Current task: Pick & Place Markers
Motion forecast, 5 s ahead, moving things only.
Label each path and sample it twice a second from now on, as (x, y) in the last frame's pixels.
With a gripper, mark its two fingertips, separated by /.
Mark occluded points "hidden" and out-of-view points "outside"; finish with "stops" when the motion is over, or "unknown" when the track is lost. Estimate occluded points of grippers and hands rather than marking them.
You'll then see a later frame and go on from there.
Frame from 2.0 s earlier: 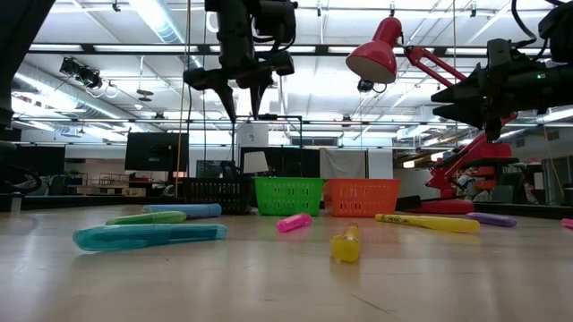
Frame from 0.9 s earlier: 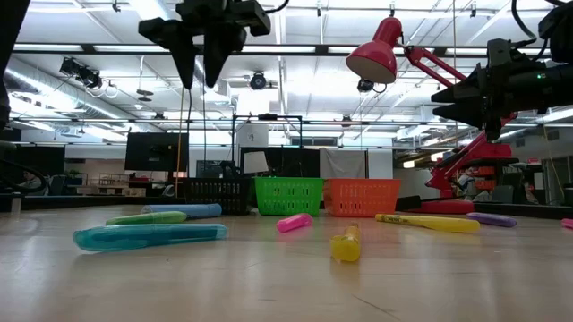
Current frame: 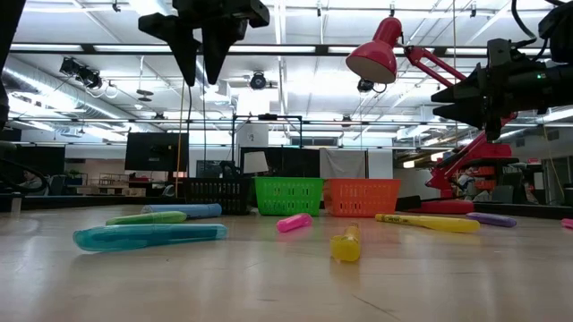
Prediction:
light blue marker: (183, 211) (183, 211) (183, 211) (183, 211) (183, 211) (185, 211) (195, 211) (196, 208) (196, 171) (198, 122) (208, 117)
robot's left gripper: (190, 85)/(208, 83) (189, 113)/(207, 113) (181, 147)/(201, 147) (192, 181)/(213, 183) (181, 205)/(202, 208) (190, 210)/(200, 212) (199, 222)/(210, 223) (203, 223)/(210, 223) (206, 174)/(213, 173) (202, 131)/(209, 130) (217, 126)/(224, 125)

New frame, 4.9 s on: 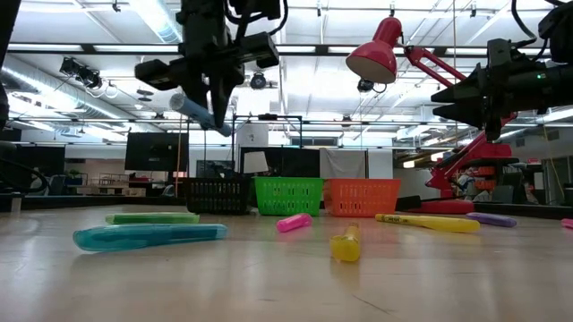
light blue marker: (200, 115) (243, 129) (281, 144) (291, 161) (290, 181) hidden hidden hidden hidden hidden hidden
robot's left gripper: (208, 127)/(215, 126) (240, 137)/(247, 136) (285, 151)/(291, 150) (289, 161)/(294, 160) (289, 188)/(294, 187) (288, 193)/(303, 190) (287, 190)/(306, 186) (295, 163)/(311, 157) (317, 136)/(321, 126) (346, 74)/(346, 61) (318, 16)/(318, 0)

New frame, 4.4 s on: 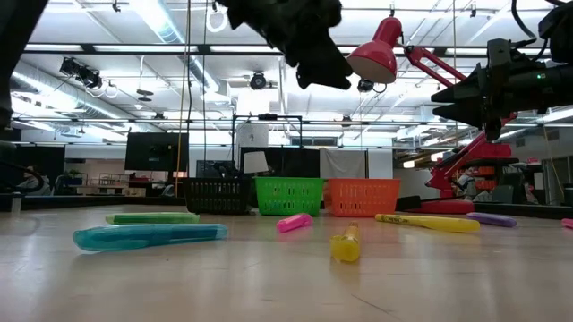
robot's left gripper: (349, 84)/(350, 71) (325, 22)/(325, 8) outside outside outside outside stops
robot's right gripper: (431, 99)/(433, 112) (431, 99)/(433, 112) (431, 99)/(433, 112) (431, 99)/(433, 112) (431, 99)/(433, 112) (434, 75)/(432, 90) (440, 57)/(439, 67) (499, 76)/(484, 89) outside/(570, 100) outside outside

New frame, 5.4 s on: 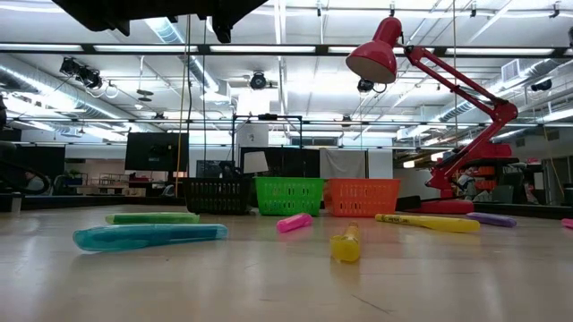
red marker: hidden hidden hidden hidden hidden hidden hidden hidden (541, 73) (431, 34) (349, 24)
robot's right gripper: outside outside outside outside outside outside outside outside (536, 63)/(523, 68) (418, 20)/(413, 26) outside/(327, 6)

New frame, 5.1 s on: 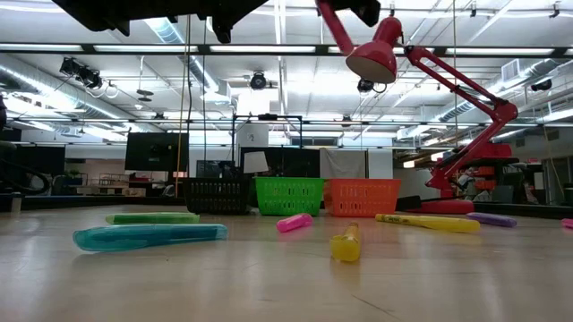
red marker: (333, 22) (308, 11) (288, 2) (287, 1) (287, 1) (276, 38) (260, 78) (234, 99) (233, 119) (269, 138) hidden
robot's left gripper: outside outside outside outside outside (296, 16)/(298, 9) (267, 93)/(270, 88) (221, 131)/(226, 128) (239, 126)/(244, 124) (278, 142)/(283, 141) (287, 176)/(293, 175)
robot's right gripper: outside/(320, 4) outside outside outside outside outside outside stops

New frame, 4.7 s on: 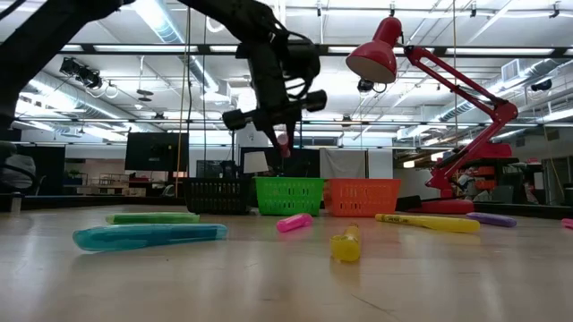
robot's left gripper: (284, 156)/(289, 155) (292, 186)/(298, 185) (293, 195)/(299, 194) (287, 197)/(316, 190) (297, 152)/(321, 142) (295, 119)/(305, 107) (323, 77)/(318, 50) (308, 15)/outside outside outside outside
robot's right gripper: outside outside outside outside outside outside outside outside outside outside/(386, 2) (501, 24)/(460, 38)

